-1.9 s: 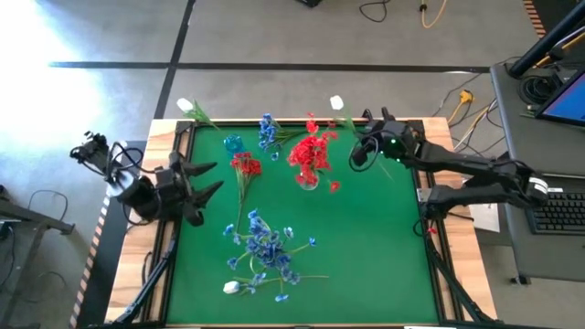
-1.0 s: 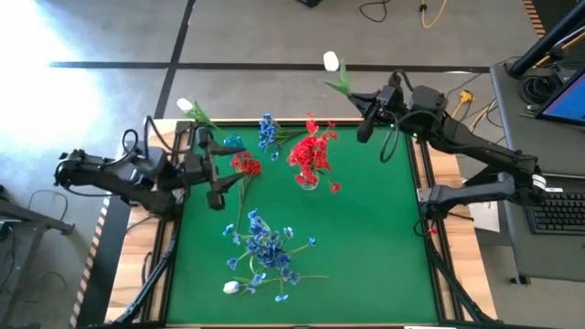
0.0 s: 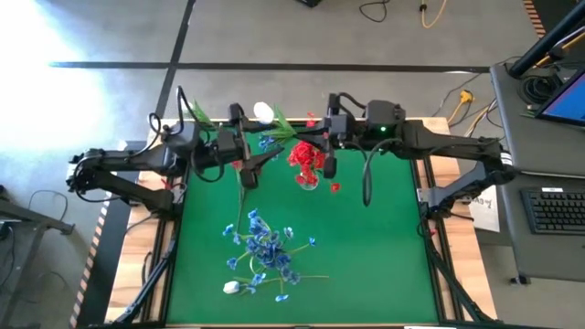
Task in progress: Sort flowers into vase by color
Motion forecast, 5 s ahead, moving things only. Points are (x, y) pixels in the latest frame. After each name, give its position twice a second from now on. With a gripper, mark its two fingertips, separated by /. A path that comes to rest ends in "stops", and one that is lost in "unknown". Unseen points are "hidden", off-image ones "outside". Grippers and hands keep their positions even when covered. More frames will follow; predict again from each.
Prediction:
white tulip: (284, 129) (281, 129) (276, 130) (260, 125) (242, 119) (223, 113) (219, 109) (220, 109) (221, 111) stops
robot's left gripper: (278, 127)/(283, 148) (283, 122)/(286, 135) (282, 126)/(282, 127) (233, 97)/(233, 97) (223, 103)/(223, 103) (228, 101)/(228, 101) stops
robot's right gripper: (295, 135)/(295, 135) (291, 137)/(291, 136) (291, 139)/(292, 132) (311, 121)/(317, 107) (312, 132)/(317, 118) (314, 135)/(318, 122) stops

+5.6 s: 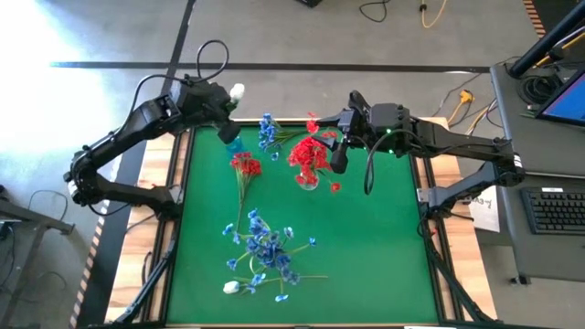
white tulip: (228, 112) (228, 113) (230, 113) (233, 119) (232, 119) (233, 122) (235, 131) (238, 141) stops
robot's left gripper: (234, 106)/(234, 106) (235, 106)/(235, 106) (237, 107)/(237, 107) (239, 113)/(239, 113) (236, 113)/(236, 113) (233, 112)/(238, 117) (218, 100)/(229, 110) (219, 129)/(227, 143) (222, 183)/(225, 202) (215, 215)/(214, 234) (209, 235)/(206, 255)
robot's right gripper: (313, 136)/(318, 124) (313, 138)/(317, 125) (313, 138)/(317, 126) (313, 138)/(317, 126) (313, 138)/(317, 126) (313, 138)/(317, 126) (313, 135)/(318, 123) (324, 159)/(326, 145) (346, 224)/(346, 211) (349, 278)/(353, 265) (308, 298)/(311, 286)

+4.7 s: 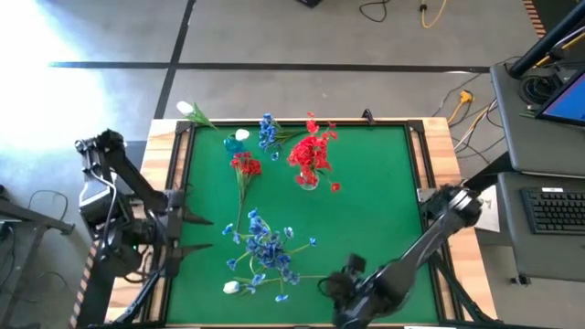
white tulip: (265, 282) (265, 282) (265, 282) (264, 283) (264, 280) (256, 284) (239, 296) (232, 278) (225, 260) (218, 242) (214, 216)
robot's left gripper: (213, 226)/(211, 245) (207, 237)/(204, 257) (207, 237)/(204, 257) (207, 236)/(204, 255) (208, 234)/(205, 253) (208, 231)/(206, 251) (199, 220)/(195, 241) (190, 206)/(187, 229) (202, 235)/(198, 257) (234, 214)/(231, 238) (249, 201)/(246, 219)
robot's right gripper: (333, 296)/(336, 283) (301, 291)/(305, 279) (290, 285)/(292, 273) (292, 285)/(294, 277) (292, 283)/(292, 282) (285, 286)/(285, 286) (275, 294)/(275, 294) (275, 321)/(275, 321) (276, 280)/(276, 280) (270, 230)/(270, 230) (265, 205)/(265, 205)

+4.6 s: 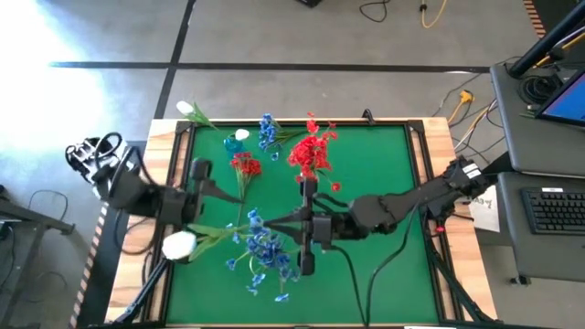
white tulip: (216, 235) (213, 211) (225, 171) (221, 146) (216, 121) (212, 96) (218, 100) (224, 104) (230, 106) (233, 98) (235, 99)
robot's left gripper: (242, 207)/(238, 231) (250, 198)/(248, 210) (259, 172)/(259, 172) (241, 107)/(241, 107) (219, 81)/(219, 81) (224, 101)/(224, 101) (227, 106)/(227, 106) (230, 112)/(230, 112) (228, 110)/(231, 114) (220, 99)/(227, 107) (216, 123)/(222, 133)
robot's right gripper: (268, 224)/(268, 224) (265, 205)/(265, 205) (277, 186)/(278, 177) (300, 169)/(304, 153) (305, 170)/(309, 154) (305, 172)/(309, 156) (304, 168)/(309, 153) stops

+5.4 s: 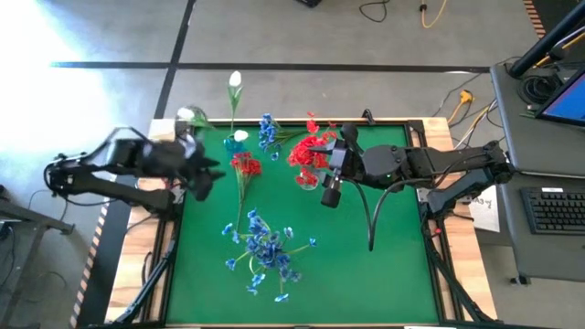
red flower bunch: (244, 181) (244, 181) (244, 181) (244, 181) (244, 181) (246, 181) (248, 183) (248, 184) (254, 182) (263, 169) (275, 164)
robot's left gripper: (220, 165)/(224, 174) (220, 188)/(227, 196) (232, 189)/(240, 195) (231, 194)/(244, 203) (235, 195)/(248, 203) (238, 198)/(244, 201) (236, 199)/(237, 199) (233, 207)/(233, 207) (231, 201)/(231, 201) (237, 183)/(237, 183) (254, 179)/(254, 179)
robot's right gripper: (305, 165)/(309, 150) (306, 167)/(310, 152) (306, 167)/(310, 152) (306, 167)/(310, 152) (306, 167)/(310, 153) (306, 167)/(311, 153) (307, 168)/(311, 154) (308, 169)/(312, 155) (308, 169)/(312, 155) (301, 174)/(305, 159) (276, 186)/(278, 170)

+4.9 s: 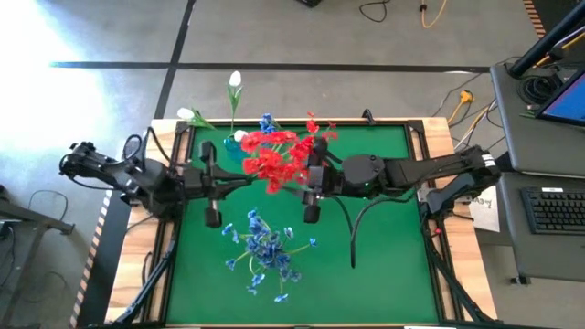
red flower bunch: (268, 164) (280, 164) (285, 164) (314, 157) (344, 150) (373, 143) (364, 138) (353, 139) (344, 142) (336, 147) (329, 150)
robot's left gripper: (249, 178)/(249, 178) (264, 178)/(264, 178) (269, 177)/(269, 177) (260, 169)/(262, 178) (231, 162)/(233, 177) (225, 160)/(227, 174) (231, 161)/(234, 175) (230, 155)/(235, 168) (224, 146)/(230, 159) stops
robot's right gripper: (281, 183)/(283, 168) (268, 190)/(271, 167) (268, 178)/(270, 167) (276, 171)/(276, 170) (322, 162)/(322, 161) (359, 161)/(359, 161) (351, 154)/(351, 153) (338, 148)/(338, 148) (332, 148)/(333, 148) (330, 152)/(330, 152) (321, 158)/(321, 157)

